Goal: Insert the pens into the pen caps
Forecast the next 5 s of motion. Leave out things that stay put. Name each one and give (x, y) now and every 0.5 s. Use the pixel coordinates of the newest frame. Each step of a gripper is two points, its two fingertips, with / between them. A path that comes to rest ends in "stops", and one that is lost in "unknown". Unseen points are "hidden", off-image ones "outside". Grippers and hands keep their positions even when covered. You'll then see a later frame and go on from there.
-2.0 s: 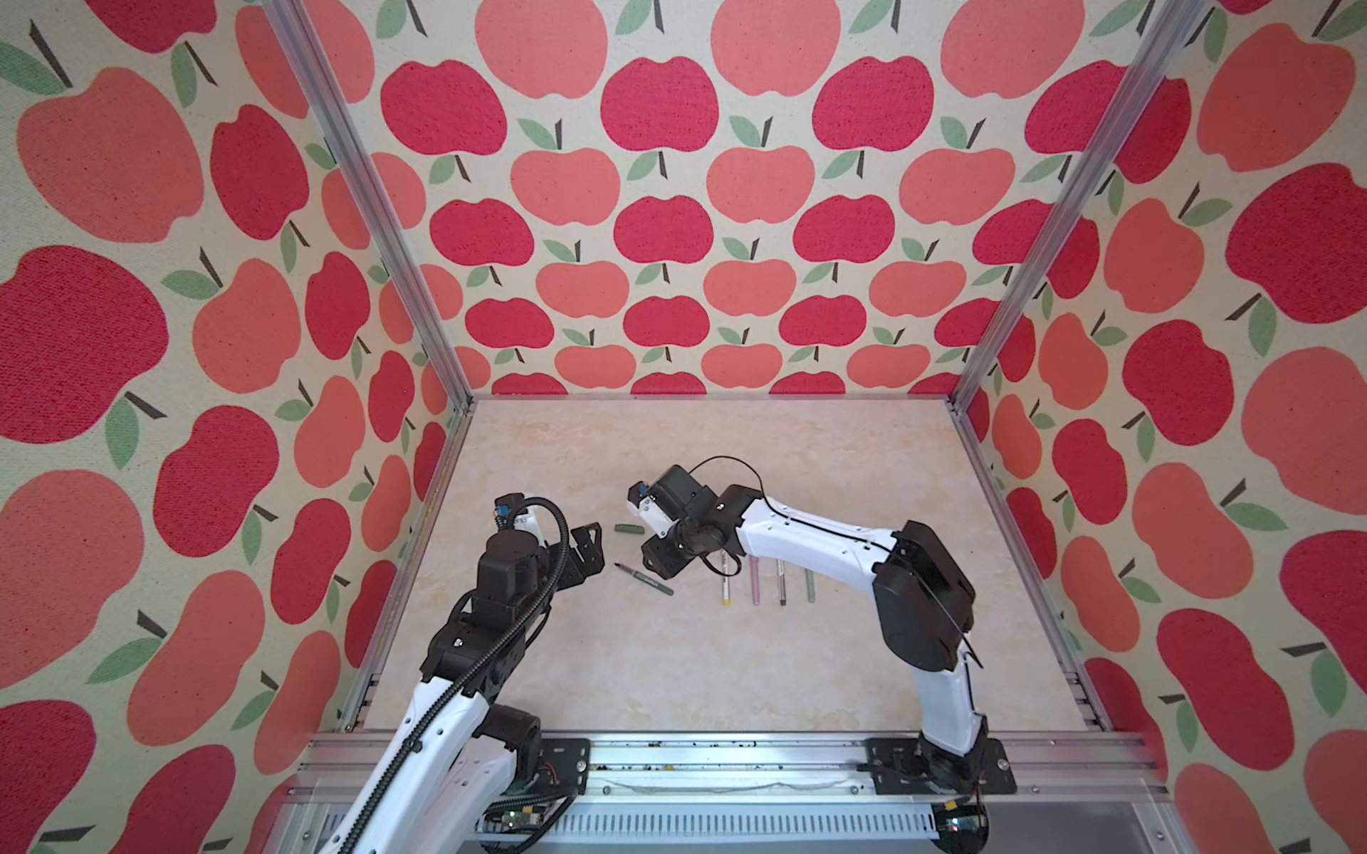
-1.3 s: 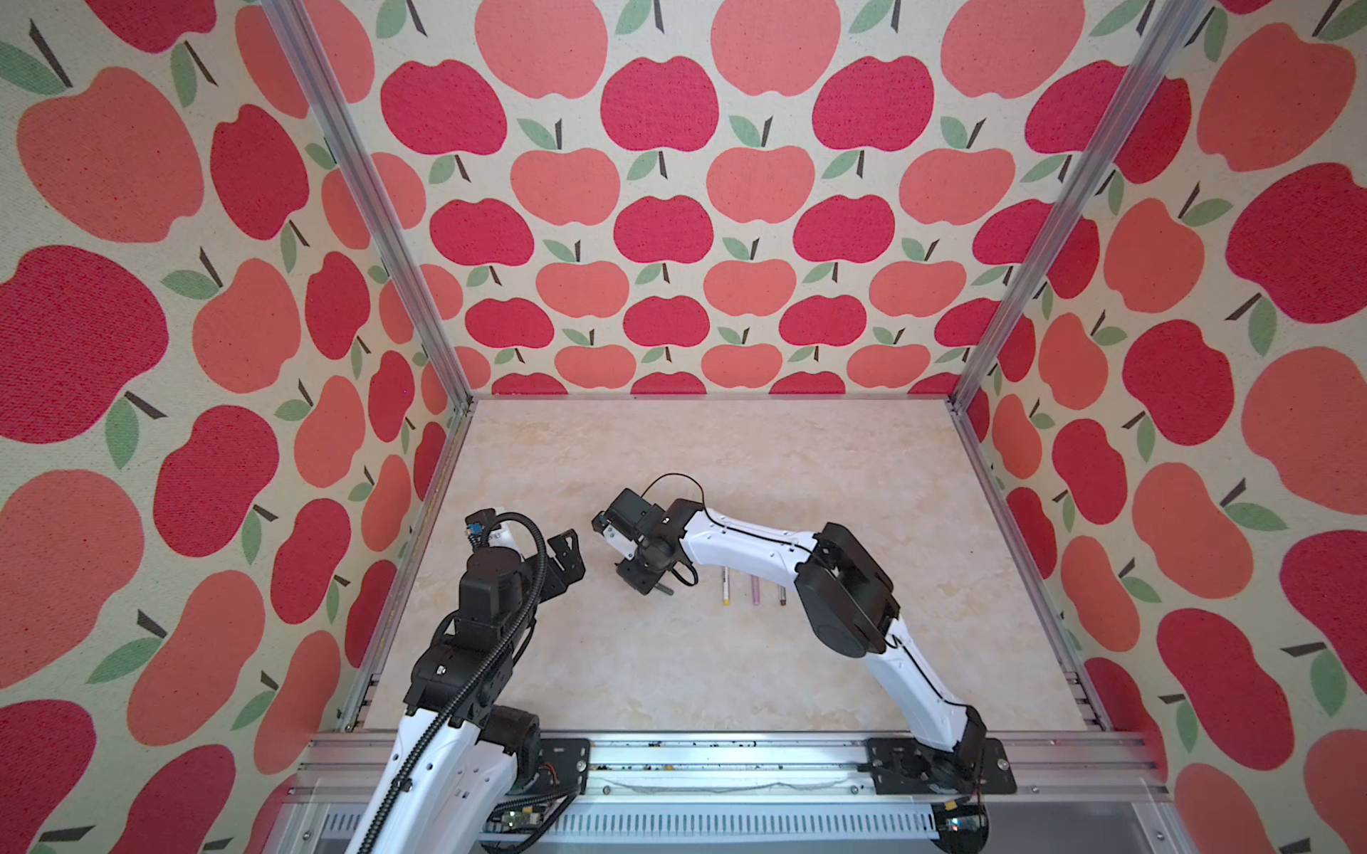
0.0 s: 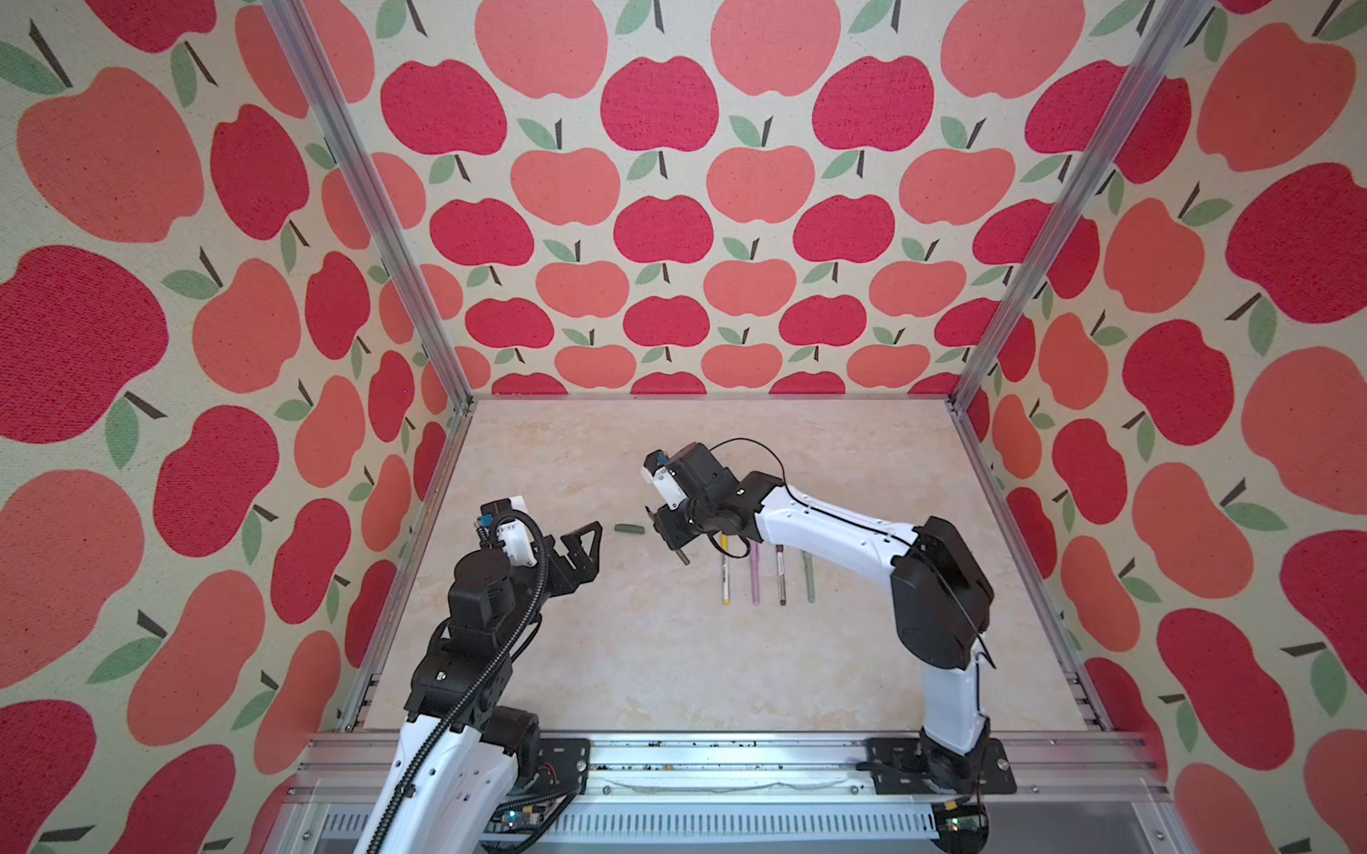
dark green pen: (666, 534) (683, 491) (671, 487) (660, 491) (655, 493) (654, 493) (654, 493) (641, 496) (614, 509) (586, 528) (574, 535)
left gripper: (600, 523)/(596, 570) (654, 529)/(649, 540) (662, 510)/(658, 521) (665, 507)/(662, 517) (666, 506)/(663, 513) (665, 505)/(662, 511) (664, 504)/(662, 510) (652, 507)/(650, 513) (624, 520)/(622, 527) (596, 537)/(594, 545) (586, 544)/(584, 552)
right gripper: (658, 527)/(673, 547) (673, 478)/(679, 487) (662, 470)/(666, 476) (653, 473)/(658, 479) (648, 474)/(652, 480) (647, 474)/(652, 480) (647, 472)/(649, 480) (644, 473)/(646, 482) (637, 475)/(639, 484) (623, 497)/(626, 505) (597, 517)/(602, 526)

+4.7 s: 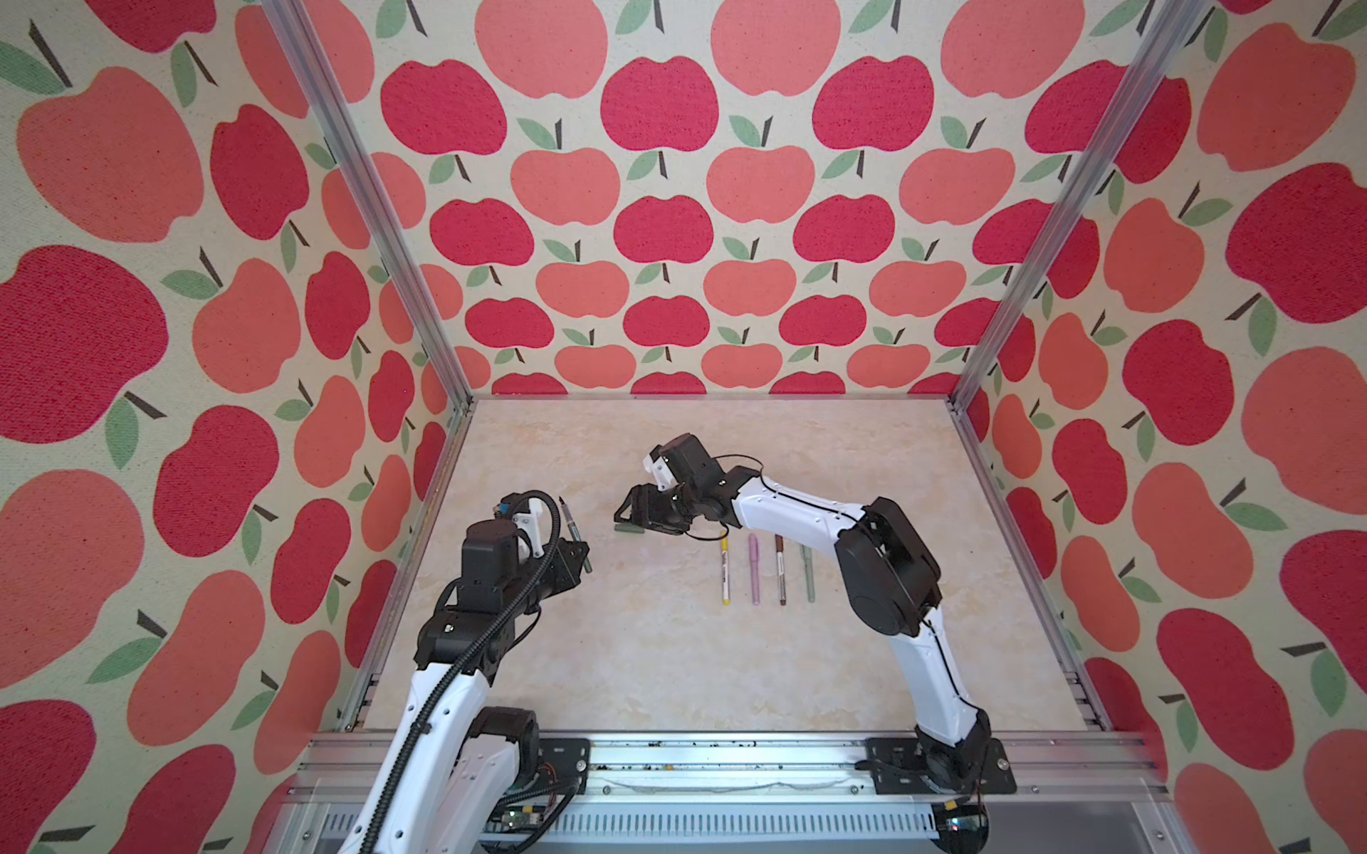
dark green pen cap: (630, 527) hidden hidden hidden hidden (652, 527) (656, 521) (660, 519) hidden hidden hidden
right gripper: (615, 515)/(619, 523) (584, 520)/(591, 528) (579, 529)/(587, 536) (595, 527)/(601, 533) (610, 526)/(618, 533) (626, 525)/(634, 532) (640, 516)/(649, 524) (649, 511)/(659, 521) stops

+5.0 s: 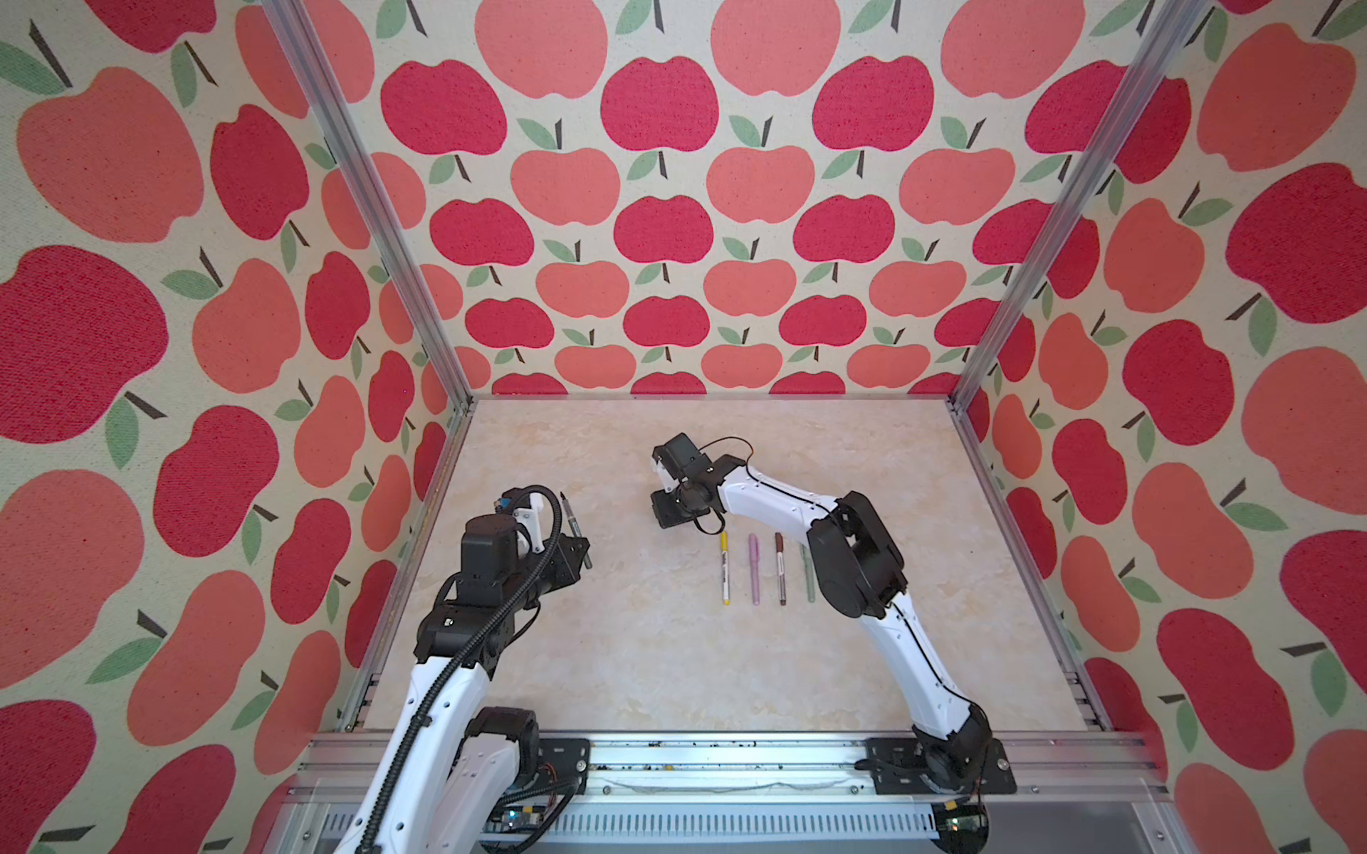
dark green pen: (577, 532) (609, 538) (649, 549) (657, 544) (659, 539) (657, 537) stops
dark green pen cap: hidden hidden (681, 463) (667, 465) (657, 468) (650, 473) (647, 476) (645, 476) (644, 472) stops
left gripper: (590, 540)/(587, 547) (619, 551)/(617, 557) (656, 559)/(654, 566) (664, 555)/(661, 562) (666, 550)/(664, 559) (664, 548)/(662, 556) stops
right gripper: (654, 515)/(662, 527) (664, 489)/(675, 508) (677, 468)/(683, 478) (663, 468)/(669, 476) (653, 469)/(657, 478) (646, 473)/(650, 482) (643, 476)/(647, 485) (641, 476)/(645, 485) (640, 473)/(644, 481) stops

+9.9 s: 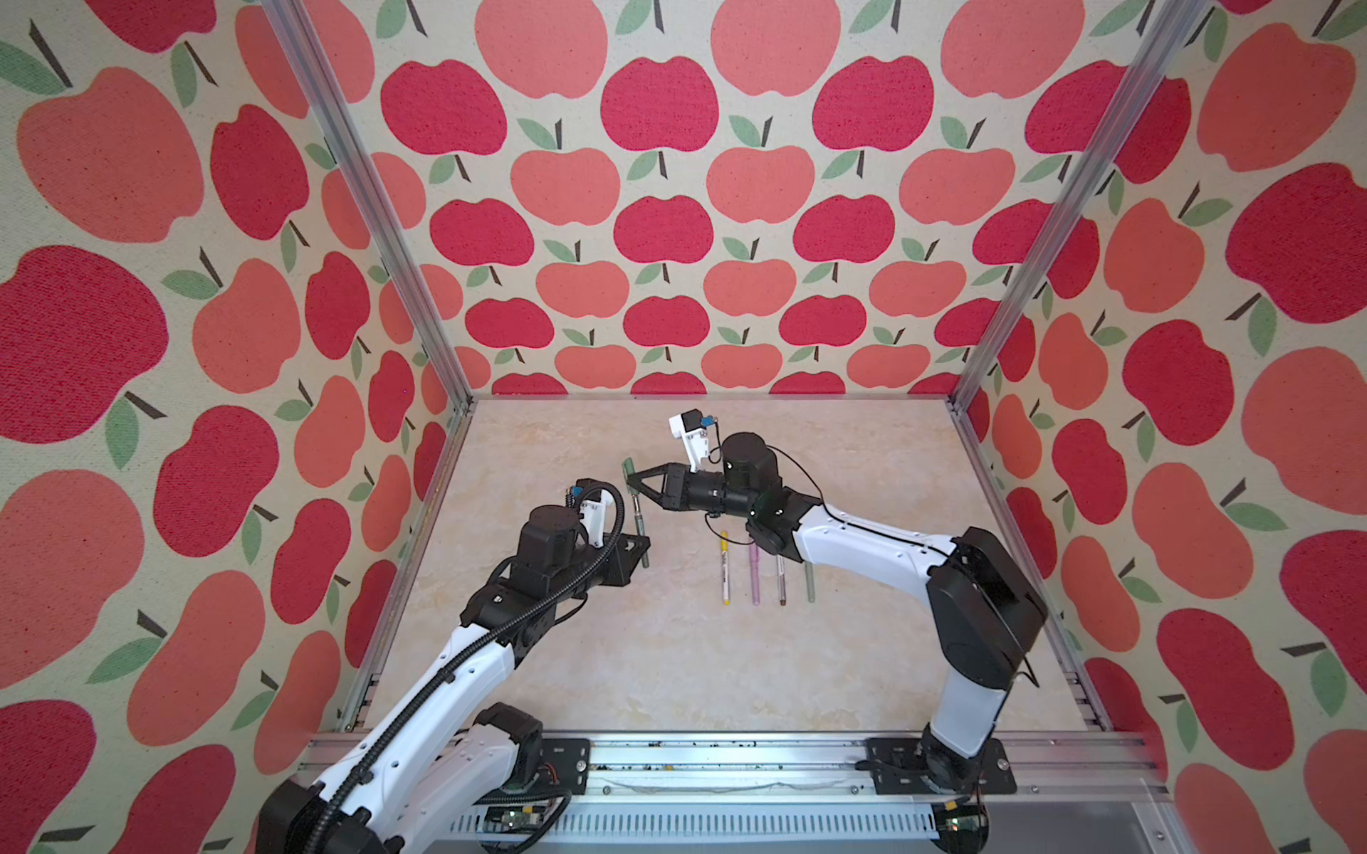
dark green pen: (641, 527) (641, 524) (643, 523) (645, 517) (649, 508) (652, 504) (654, 504) (653, 504) (651, 501) (644, 483) (647, 481)
dark green pen cap: (630, 472) (630, 470) (630, 468) (634, 461) (639, 457) stops
left gripper: (649, 538)/(647, 544) (651, 536)/(649, 543) (654, 536)/(652, 542) (656, 527)/(654, 536) (660, 523)/(658, 529) (665, 519)/(663, 525) (666, 519)/(664, 525) (664, 517)/(662, 525) (661, 514)/(659, 523) (653, 495)/(650, 503) (655, 496)/(652, 504)
right gripper: (628, 476)/(630, 483) (628, 472)/(630, 481) (628, 472)/(630, 478) (632, 465)/(634, 472) (636, 461)/(639, 470) (637, 456)/(639, 465) (639, 454)/(641, 463) (641, 453)/(643, 461) (643, 455)/(645, 464) (646, 470)/(647, 482) (657, 466)/(655, 483)

